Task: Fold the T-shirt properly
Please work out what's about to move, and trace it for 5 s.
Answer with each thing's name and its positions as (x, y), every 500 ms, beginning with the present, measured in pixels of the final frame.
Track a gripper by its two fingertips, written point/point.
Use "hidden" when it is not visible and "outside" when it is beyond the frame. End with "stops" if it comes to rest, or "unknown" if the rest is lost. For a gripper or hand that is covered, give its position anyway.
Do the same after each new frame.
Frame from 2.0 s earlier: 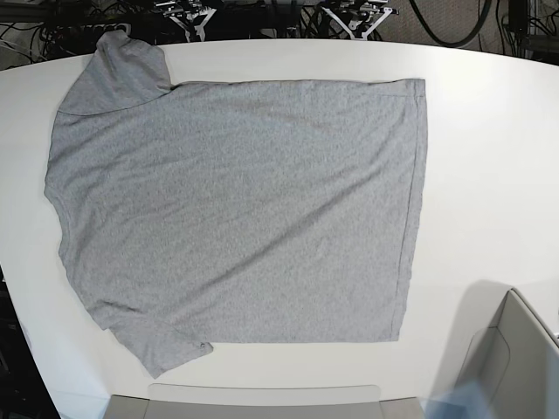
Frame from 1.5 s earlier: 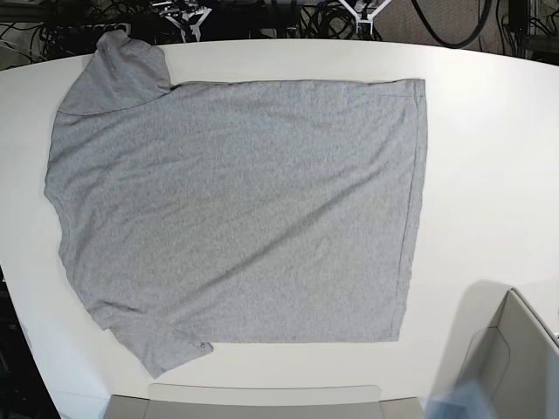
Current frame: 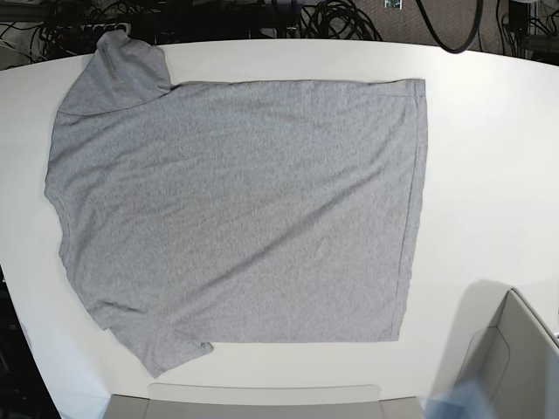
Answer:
robot's left gripper: outside outside (416, 15)/(415, 15) (414, 24)/(414, 24) (413, 29)/(413, 29) (414, 32)/(414, 32) (407, 49)/(407, 49) (394, 44)/(394, 44) (394, 45)/(394, 45) (395, 50)/(394, 50) (382, 84)/(371, 83)
robot's right gripper: outside outside (86, 50)/(83, 50) (63, 75)/(50, 75) (71, 62)/(59, 61) (92, 73)/(82, 71) (108, 50)/(99, 48) (111, 52)/(100, 50) (115, 53)/(103, 52) (110, 51)/(109, 51) (102, 63)/(101, 63)

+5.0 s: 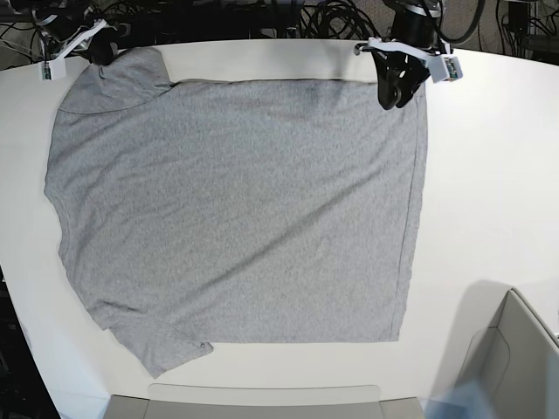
grey T-shirt: (231, 208) (231, 208) (231, 208) (231, 208) (231, 208) (231, 208) (241, 190) (243, 192) (242, 207) (243, 219) (243, 222)
robot's left gripper: (382, 84)/(371, 83) (420, 88)/(408, 90) (414, 76)/(404, 78) (434, 76)/(422, 78) (398, 80)/(387, 81) (392, 85)/(392, 85) (421, 61)/(420, 61) (414, 81)/(413, 81) (422, 113)/(421, 113) (421, 155)/(420, 155) (417, 185)/(417, 186)
robot's right gripper: (102, 63)/(101, 63) (101, 63)/(100, 63) (101, 63)/(100, 63) (101, 63)/(100, 63) (101, 63)/(100, 63) (92, 66)/(91, 66) (69, 66)/(67, 66) (70, 92)/(69, 92) (74, 129)/(73, 129) (81, 159)/(79, 159) (97, 186)/(95, 186)

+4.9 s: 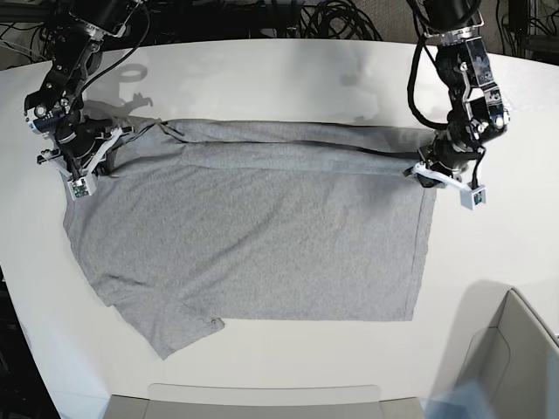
grey T-shirt: (243, 221) (242, 229) (241, 231) stops
robot's left gripper: (417, 177)/(416, 177) (416, 197)/(415, 198) (415, 213)/(414, 213) (410, 215)/(409, 216) (416, 223)/(409, 225) (439, 210)/(432, 213) (435, 180)/(427, 182) (429, 180)/(421, 182) (454, 154)/(442, 161) (432, 157)/(420, 162) (427, 163)/(417, 168)
robot's right gripper: (99, 174)/(98, 174) (84, 221)/(82, 221) (91, 218)/(89, 218) (92, 236)/(91, 236) (99, 235)/(83, 236) (46, 210)/(30, 207) (60, 154)/(46, 150) (68, 160)/(58, 154) (77, 166)/(66, 162) stops

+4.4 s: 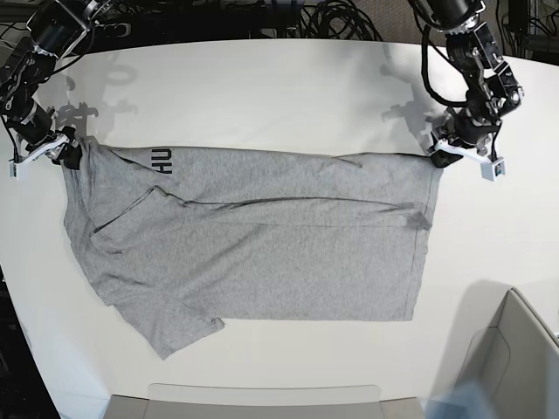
grey T-shirt: (240, 234) (240, 234) (240, 234) (242, 229) (251, 207) (261, 185) (265, 167) (256, 162) (247, 157) stops
robot's left gripper: (438, 154)/(425, 159) (431, 158)/(421, 164) (421, 166)/(411, 171) (416, 171)/(415, 171) (432, 148)/(431, 149) (449, 105)/(448, 105) (459, 79)/(458, 80) (474, 66)/(466, 68) (502, 85)/(494, 87) (502, 91)/(493, 93) (445, 167)/(436, 167)
robot's right gripper: (78, 166)/(67, 161) (78, 166)/(67, 161) (78, 168)/(67, 163) (70, 167)/(68, 166) (61, 154)/(59, 154) (70, 121)/(68, 121) (73, 102)/(71, 102) (78, 99)/(68, 100) (37, 105)/(27, 105) (52, 92)/(41, 94) (29, 211)/(19, 212)

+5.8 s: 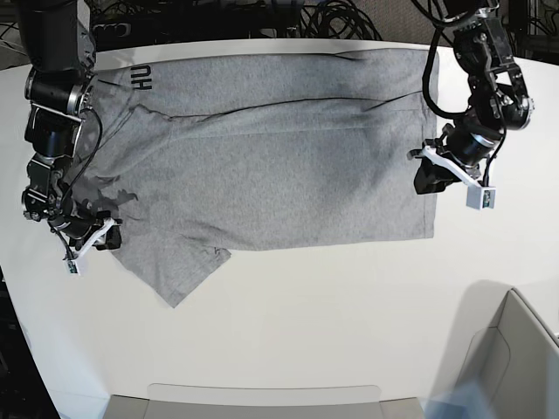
robot's left gripper: (421, 180)/(411, 178) (418, 180)/(408, 179) (416, 174)/(407, 173) (415, 173)/(406, 173) (415, 174)/(406, 173) (437, 218)/(424, 223) (424, 216)/(410, 220) (421, 221)/(406, 224) (403, 219)/(401, 219) (415, 220)/(413, 220) (417, 228)/(415, 228)
robot's right gripper: (116, 243)/(108, 243) (133, 195)/(131, 196) (107, 256)/(93, 259) (126, 256)/(115, 252) (150, 260)/(139, 255) (148, 255)/(137, 250) (146, 254)/(136, 249) (145, 254)/(135, 249) (141, 253)/(140, 252) (135, 293)/(134, 293) (128, 315)/(127, 315)

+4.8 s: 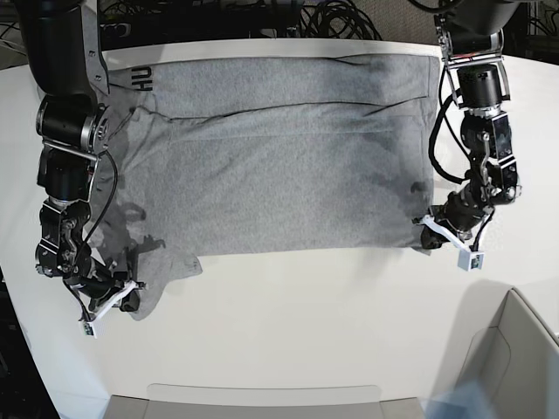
grey T-shirt: (241, 162) (237, 160) (236, 149) (235, 139) (235, 129) (234, 126) stops
robot's left gripper: (418, 238)/(417, 238) (435, 210)/(433, 210) (430, 186)/(428, 185) (428, 161)/(426, 160) (425, 140)/(423, 139) (421, 124)/(419, 123) (420, 110)/(418, 110) (419, 104)/(417, 104) (425, 101)/(417, 98) (429, 108)/(417, 106) (427, 99)/(417, 98)
robot's right gripper: (132, 308)/(131, 308) (123, 304)/(122, 304) (127, 270)/(126, 271) (86, 252)/(85, 252) (72, 222)/(71, 222) (73, 193)/(72, 193) (79, 153)/(78, 153) (90, 134)/(89, 134) (95, 130)/(88, 132) (103, 122)/(89, 125) (102, 121)/(88, 124)

